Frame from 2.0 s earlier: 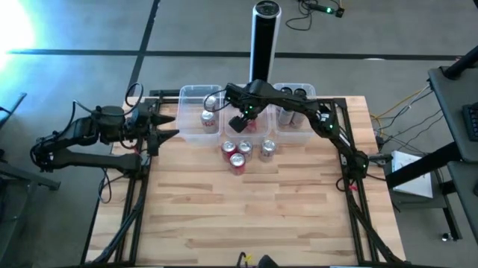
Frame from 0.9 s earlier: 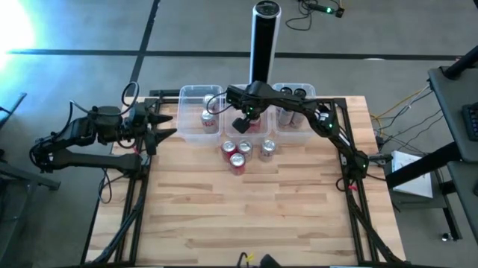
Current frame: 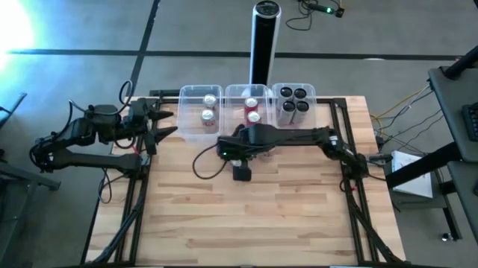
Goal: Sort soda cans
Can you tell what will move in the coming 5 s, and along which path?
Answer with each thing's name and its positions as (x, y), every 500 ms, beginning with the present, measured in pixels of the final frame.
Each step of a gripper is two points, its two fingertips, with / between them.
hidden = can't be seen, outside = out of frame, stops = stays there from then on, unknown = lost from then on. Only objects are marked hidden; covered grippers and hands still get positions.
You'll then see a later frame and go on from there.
red soda can: (238, 164) (238, 164) hidden hidden (246, 159) (242, 119) (241, 124) (242, 124) (242, 124) (242, 124) hidden
robot's left gripper: (174, 115)/(178, 127) (174, 120)/(177, 131) (174, 120)/(177, 131) (173, 119)/(176, 130) (174, 118)/(177, 129) (186, 115)/(189, 126) (190, 119)/(193, 130) (192, 119)/(195, 130) (194, 121)/(196, 132) (192, 120)/(194, 131) (193, 139)/(193, 151)
robot's right gripper: (237, 165)/(238, 147) (235, 168)/(236, 151) (236, 174)/(237, 157) (238, 174)/(238, 160) (244, 170)/(244, 155) (241, 118)/(245, 104) (242, 131)/(243, 118) (241, 128)/(242, 115) (240, 129)/(242, 116) (239, 128)/(242, 114) (231, 133)/(233, 115)

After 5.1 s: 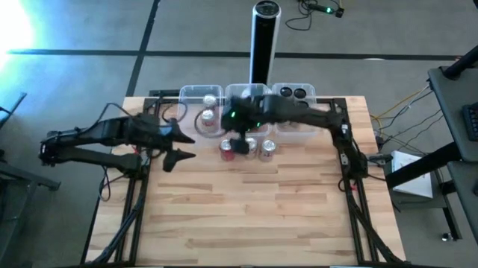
red soda can: (227, 150) (227, 150) (227, 150) (227, 150) (227, 150) (228, 152) (229, 156) (229, 153) (229, 153) (229, 153) (230, 120)
robot's left gripper: (194, 143)/(195, 155) (197, 150)/(199, 160) (199, 160)/(202, 169) (199, 161)/(201, 171) (201, 160)/(203, 170) (202, 160)/(204, 170) (202, 161)/(203, 170) (193, 150)/(195, 161) (193, 148)/(195, 160) (187, 147)/(188, 159) (172, 129)/(172, 142)
robot's right gripper: (228, 142)/(229, 124) (225, 155)/(227, 138) (225, 159)/(226, 143) (225, 158)/(227, 142) (222, 153)/(224, 137) (226, 156)/(227, 140) (229, 166)/(228, 150) (226, 163)/(226, 145) (228, 166)/(229, 149) (229, 165)/(231, 151) (227, 126)/(232, 112)

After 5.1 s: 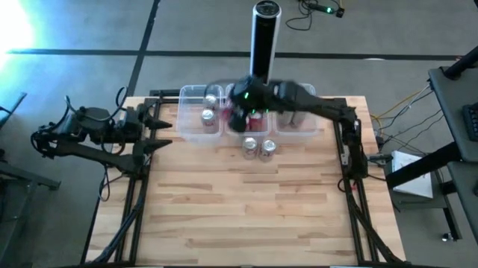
red soda can: (230, 112) (242, 97) (241, 103) (242, 107) stops
robot's left gripper: (173, 127)/(173, 141) (174, 128)/(177, 140) (172, 128)/(176, 139) (172, 126)/(176, 138) (173, 126)/(177, 137) (173, 126)/(177, 137) (173, 126)/(177, 137) (174, 130)/(177, 141) (182, 130)/(184, 143) (185, 132)/(187, 144) (186, 135)/(188, 147)
robot's right gripper: (230, 111)/(237, 97) (237, 100)/(245, 89) (236, 101)/(244, 91) (238, 106)/(247, 97) (238, 108)/(247, 99) (233, 104)/(243, 93) (234, 97)/(245, 86) (235, 105)/(246, 93) (252, 155)/(258, 136) (262, 157)/(269, 141) (262, 158)/(268, 142)

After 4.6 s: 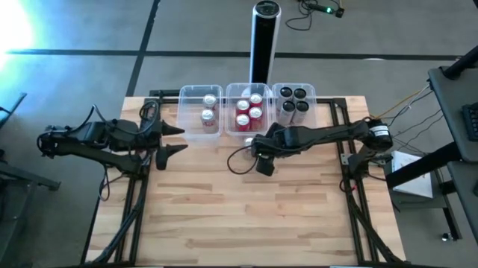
silver soda can: hidden hidden (267, 150) (267, 151) (266, 153) (259, 154) (242, 152) (226, 151) (217, 158) (215, 158) (204, 144)
robot's left gripper: (185, 133)/(188, 145) (186, 135)/(188, 147) (186, 135)/(188, 147) (186, 135)/(188, 147) (186, 138)/(188, 150) (180, 141)/(182, 152) (192, 141)/(192, 158) (208, 150)/(208, 166) (214, 155)/(213, 170) (223, 157)/(221, 172) (221, 152)/(220, 166)
robot's right gripper: (261, 159)/(267, 142) (262, 160)/(267, 144) (261, 156)/(266, 140) (263, 160)/(268, 145) (261, 164)/(266, 151) (252, 168)/(257, 156) (234, 152)/(239, 138) (227, 156)/(232, 142) (219, 163)/(223, 149) (216, 164)/(219, 149) (216, 157)/(220, 139)

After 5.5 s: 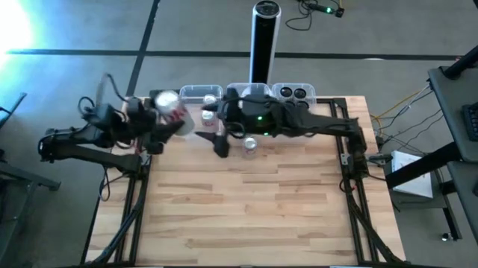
silver soda can: (175, 112) (184, 120) (190, 129) (195, 136) (201, 141) (207, 145) (207, 145) (203, 142) (194, 131) (189, 119) (190, 118)
robot's left gripper: (186, 106)/(186, 121) (196, 114)/(194, 130) (204, 119)/(202, 136) (202, 130)/(202, 148) (207, 140)/(206, 157) (208, 141)/(208, 158) (212, 138)/(211, 155) (212, 139)/(212, 153) (198, 118)/(201, 132) (189, 108)/(196, 118) (187, 108)/(195, 117)
robot's right gripper: (195, 131)/(201, 108) (183, 139)/(188, 121) (190, 144)/(194, 128) (209, 155)/(213, 139) (216, 159)/(219, 143) (216, 160)/(219, 144) (218, 160)/(221, 145) (218, 160)/(221, 144) (226, 144)/(232, 125) (234, 141)/(241, 124) (234, 141)/(241, 124)

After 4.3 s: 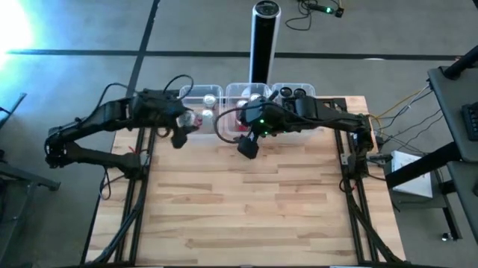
robot's left gripper: (193, 113)/(198, 126) (186, 105)/(195, 114) (190, 110)/(198, 118) (192, 113)/(200, 122) (193, 117)/(202, 126) (192, 115)/(202, 124) (187, 104)/(196, 113) (186, 108)/(194, 116) stops
robot's right gripper: (234, 139)/(241, 122) (234, 141)/(241, 124) (233, 141)/(242, 124) (233, 141)/(242, 124) (237, 149)/(246, 133) (239, 153)/(248, 137) (249, 147)/(266, 143) (246, 145)/(263, 142) (240, 147)/(257, 144) stops

